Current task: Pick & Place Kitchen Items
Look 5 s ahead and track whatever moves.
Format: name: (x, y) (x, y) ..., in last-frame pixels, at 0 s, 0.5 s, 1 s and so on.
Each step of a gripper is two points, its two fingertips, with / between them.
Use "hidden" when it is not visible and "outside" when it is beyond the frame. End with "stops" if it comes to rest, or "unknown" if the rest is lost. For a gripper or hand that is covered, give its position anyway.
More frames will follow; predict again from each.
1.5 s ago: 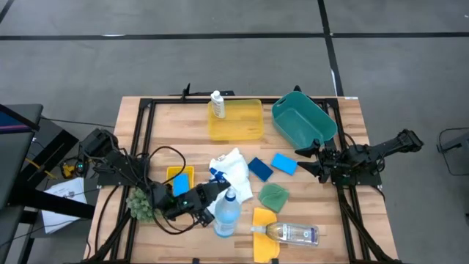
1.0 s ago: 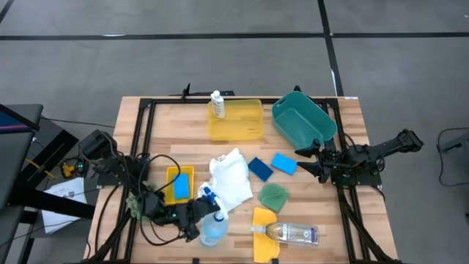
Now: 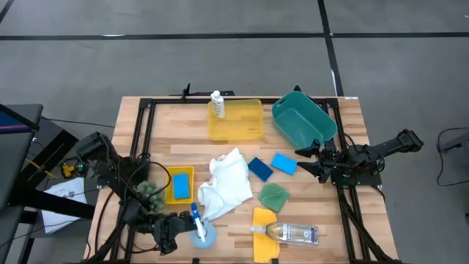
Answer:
blue spray bottle: (202, 231) (200, 220) (198, 208) (198, 202) stops
robot's left gripper: (196, 228)/(203, 225) (193, 224)/(199, 222) (186, 201)/(192, 204) (195, 183)/(200, 187) (200, 174)/(204, 179) (201, 170)/(204, 175) (189, 149)/(194, 156) (158, 113)/(167, 124) (161, 101)/(172, 112) (144, 91)/(153, 105) (116, 135)/(116, 155)

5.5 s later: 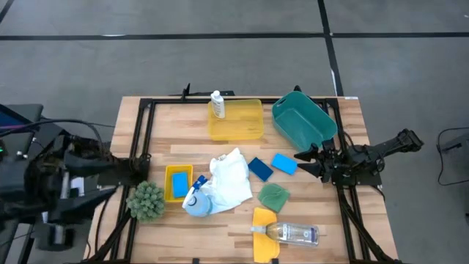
blue spray bottle: (198, 201) (198, 201) (198, 201) (198, 201) (198, 201) (198, 201) (198, 201) (200, 204) (210, 207) (225, 188) (233, 153)
robot's left gripper: (118, 161)/(118, 185) (84, 233)/(70, 262) (192, 149)/(189, 168) (183, 172)/(187, 184) (178, 188)/(186, 196) (180, 191)/(187, 199) (187, 190)/(194, 198) (188, 191)/(191, 194) (190, 190)/(190, 191) (203, 166)/(203, 168) (214, 137)/(215, 138)

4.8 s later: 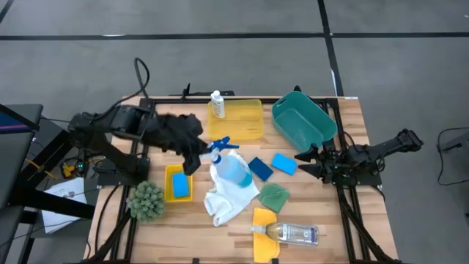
blue spray bottle: (230, 165) (237, 134) (235, 114) (230, 113) (225, 116) (221, 117) stops
robot's left gripper: (211, 148)/(211, 149) (220, 117)/(220, 118) (227, 92)/(227, 94) (227, 92)/(228, 93) (222, 96)/(222, 97) (220, 99)/(220, 100) (219, 95)/(220, 98) (214, 84)/(218, 94) (194, 89)/(196, 100) (199, 128)/(199, 139) (205, 175)/(201, 185)
robot's right gripper: (298, 166)/(294, 157) (298, 164)/(294, 156) (299, 157)/(296, 148) stops

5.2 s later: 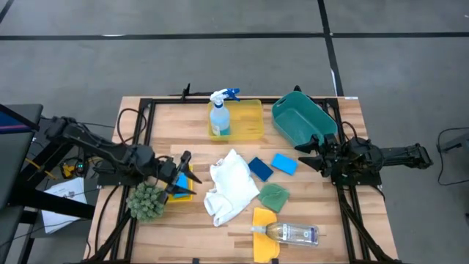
white cloth: (231, 187) (231, 187) (231, 187) (231, 187) (231, 187) (231, 187) (235, 190) (234, 193) (240, 186) (246, 179) (250, 174)
robot's left gripper: (202, 182)/(197, 192) (206, 175)/(203, 185) (214, 173)/(212, 182) (226, 163)/(227, 172) (234, 173)/(234, 186) (229, 179)/(228, 191) (230, 184)/(230, 195) (229, 192)/(229, 193) (235, 189)/(235, 189) (244, 179)/(244, 179) (246, 168)/(246, 168)
robot's right gripper: (298, 158)/(294, 148) (297, 158)/(294, 148) (302, 166)/(296, 155) (302, 166)/(296, 154) (302, 166)/(296, 155) (302, 166)/(296, 155) (303, 166)/(296, 154) (303, 166)/(297, 155) (303, 166)/(297, 155) (305, 171)/(299, 156) (294, 179)/(292, 160)

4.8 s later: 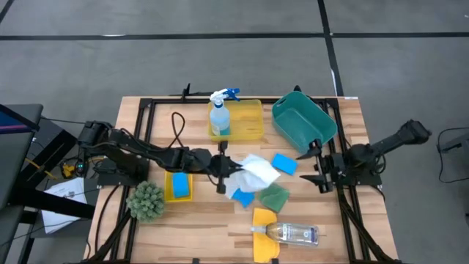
white cloth: (250, 175) (250, 173) (250, 170) (249, 173) (249, 178) (248, 181) (249, 179) (252, 175) (254, 170) (262, 159) (277, 140)
robot's left gripper: (245, 169)/(245, 169) (245, 165)/(245, 166) (245, 166)/(245, 167) (246, 171)/(246, 171) (248, 178)/(248, 179) (246, 178)/(246, 178) (246, 178)/(246, 178) (244, 172)/(244, 176) (231, 174)/(231, 183) (221, 173)/(221, 181) (218, 172)/(217, 178)
robot's right gripper: (299, 176)/(296, 160) (274, 184)/(275, 161) (255, 179)/(258, 158) (251, 179)/(253, 158) (251, 181)/(253, 159) (250, 181)/(251, 165) (250, 176)/(250, 175) (253, 169)/(253, 169) (257, 166)/(257, 165) (266, 151)/(267, 151) (285, 129)/(285, 129)

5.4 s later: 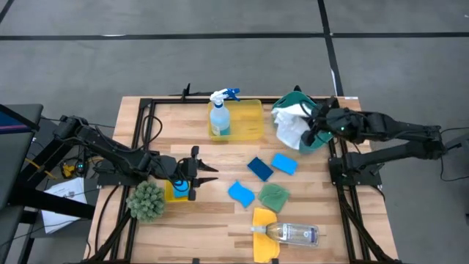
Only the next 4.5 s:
white cloth: (293, 124) (298, 117) (303, 118) (308, 118) (310, 123) (309, 127) (307, 129) (304, 131) stops
robot's right gripper: (300, 114)/(300, 114) (308, 105)/(308, 105) (309, 93)/(309, 93) (312, 99)/(312, 99) (312, 108)/(312, 108) (308, 114)/(308, 114) (305, 120)/(305, 120) (304, 125)/(304, 125) (304, 130)/(304, 130) (302, 133)/(302, 132)

